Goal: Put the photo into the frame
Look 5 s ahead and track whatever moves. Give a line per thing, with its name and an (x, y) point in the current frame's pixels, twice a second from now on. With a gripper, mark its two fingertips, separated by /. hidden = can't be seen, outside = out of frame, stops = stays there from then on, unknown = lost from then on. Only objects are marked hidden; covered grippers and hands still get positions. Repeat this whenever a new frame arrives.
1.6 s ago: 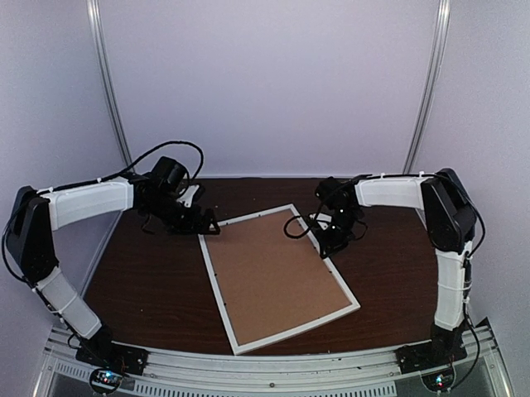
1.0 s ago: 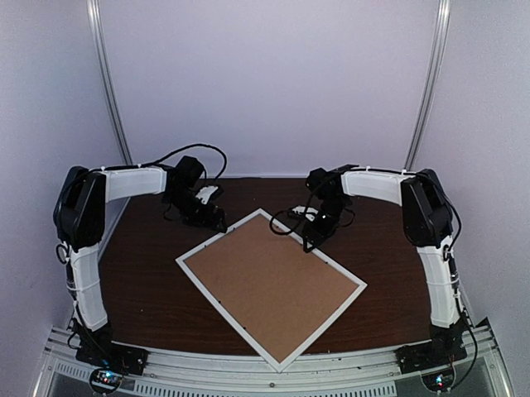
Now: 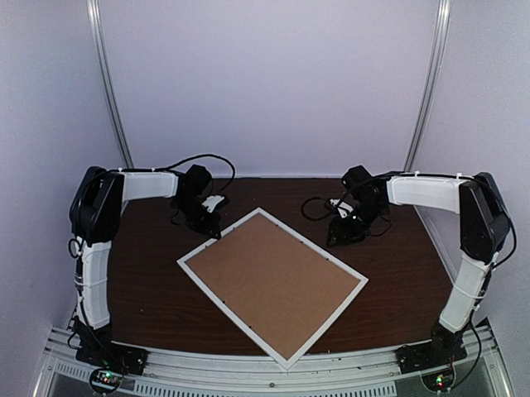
white picture frame with sunset photo: (272, 279) (271, 283) (269, 287) stops
robot's left gripper: (215, 237)/(217, 238) (202, 249)/(205, 250) (188, 285)/(193, 285) (184, 278)/(201, 279) (188, 280)/(197, 281) stops
robot's right gripper: (328, 246)/(339, 245) (344, 241)/(358, 240) (351, 248)/(364, 246) (351, 256)/(364, 255) (344, 264)/(356, 262) (342, 269)/(354, 266) (342, 269)/(353, 267) (341, 269)/(352, 266) (334, 272)/(345, 268) (324, 271)/(336, 268) (339, 283)/(352, 280)

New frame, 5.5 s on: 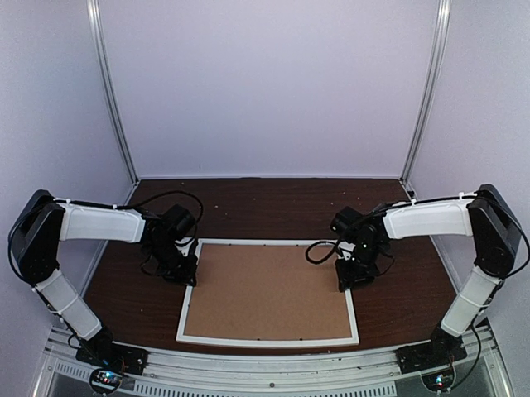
robot's left gripper: (187, 283)/(195, 284) (186, 284)/(198, 284) (182, 271)/(200, 272) (174, 266)/(192, 268) (175, 268)/(194, 270) (178, 269)/(197, 272) (183, 272)/(202, 276) (164, 288)/(184, 292) (164, 297)/(184, 301) (168, 301)/(187, 304) (176, 303)/(196, 307)

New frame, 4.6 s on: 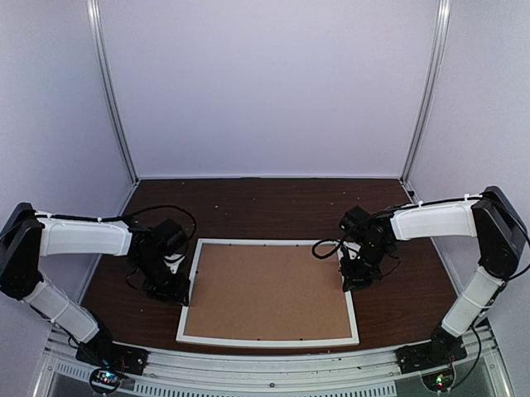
robot's left gripper: (168, 301)/(188, 305) (177, 303)/(197, 307) (187, 278)/(210, 284) (220, 266)/(240, 276) (266, 303)/(273, 324) (277, 321)/(278, 341) (279, 332)/(279, 335) (279, 322)/(279, 330) (280, 326)/(280, 343) (281, 330)/(281, 337) (280, 331)/(281, 336)
robot's right gripper: (345, 290)/(349, 290) (345, 290)/(349, 290) (345, 289)/(349, 289) (335, 276)/(341, 275) (341, 264)/(352, 265) (347, 279)/(359, 280) (349, 279)/(360, 281) (350, 285)/(366, 287) (347, 290)/(364, 294) (345, 291)/(361, 295) (343, 290)/(359, 295)

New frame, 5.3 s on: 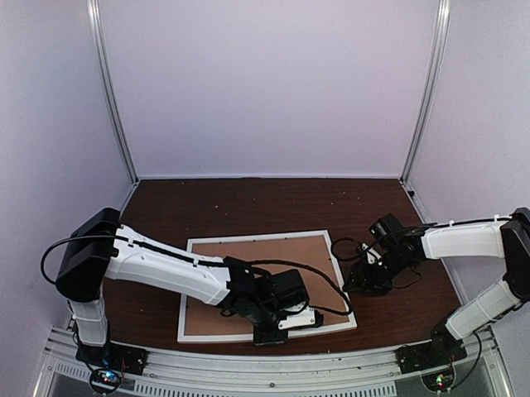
white picture frame with sunset photo: (263, 285) (263, 282) (263, 280) (263, 278) (263, 275) (263, 273) (261, 272) (258, 269) (255, 264) (257, 254) (255, 231)
robot's left gripper: (281, 330)/(281, 336) (278, 328)/(278, 333) (279, 324)/(279, 328) (281, 313)/(282, 326) (265, 307)/(270, 336) (263, 299)/(268, 331) (269, 297)/(271, 330) (272, 291)/(274, 320) (271, 298)/(272, 311) (269, 281)/(270, 286) (275, 236)/(275, 243)
robot's right gripper: (343, 290)/(359, 295) (338, 293)/(353, 297) (334, 296)/(349, 300) (338, 298)/(349, 300) (345, 299)/(348, 299) (347, 291)/(350, 290) (344, 287)/(347, 287) (342, 284)/(344, 284) (342, 281)/(345, 281) (341, 258)/(358, 260) (363, 221)/(381, 224)

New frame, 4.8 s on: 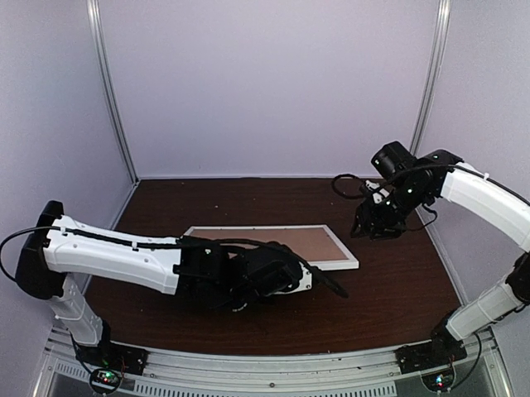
white picture frame with sunset photo: (259, 248) (250, 211) (234, 188) (248, 211) (258, 232) (270, 250) (281, 269) (288, 273) (288, 273) (286, 269) (280, 258)
robot's left gripper: (273, 261)/(274, 268) (264, 197)/(266, 205) (236, 146)/(240, 150) (219, 145)/(223, 143) (221, 179)/(224, 176) (214, 208)/(216, 204) (221, 255)/(226, 249) (221, 273)/(234, 262) (216, 225)/(241, 224) (217, 225)/(241, 227) (229, 214)/(251, 220)
robot's right gripper: (352, 236)/(370, 238) (375, 213)/(392, 216) (372, 213)/(389, 218) (366, 220)/(383, 225) (362, 226)/(378, 231) (354, 234)/(370, 240) (349, 248)/(365, 254) (345, 270)/(363, 273) (347, 314)/(371, 311) (335, 327)/(360, 324) (339, 304)/(363, 304)

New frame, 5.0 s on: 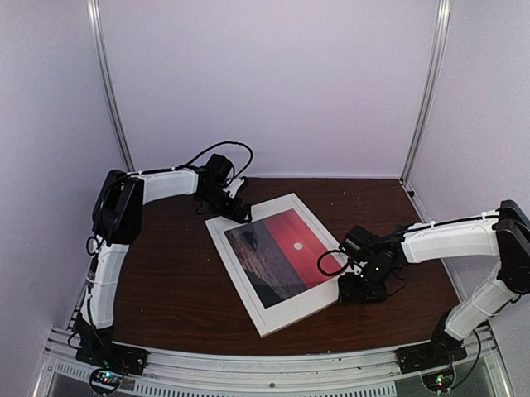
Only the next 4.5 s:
white picture frame with sunset photo: (280, 257) (272, 246) (264, 239) (261, 237) (261, 237) (267, 249) (270, 261) (278, 268) stops
robot's left gripper: (229, 214)/(251, 221) (221, 214)/(243, 222) (206, 208)/(228, 213) (202, 194)/(224, 198) (206, 200)/(227, 202) (205, 217)/(220, 216) (196, 254)/(211, 254) (184, 258)/(207, 262) (155, 209)/(186, 218) (133, 200)/(166, 208)
robot's right gripper: (339, 302)/(364, 302) (336, 280)/(359, 282) (330, 277)/(353, 279) (328, 276)/(351, 279) (323, 273)/(345, 277) (318, 269)/(340, 274) (326, 256)/(348, 262) (336, 235)/(361, 235) (374, 199)/(407, 195) (386, 203)/(419, 199)

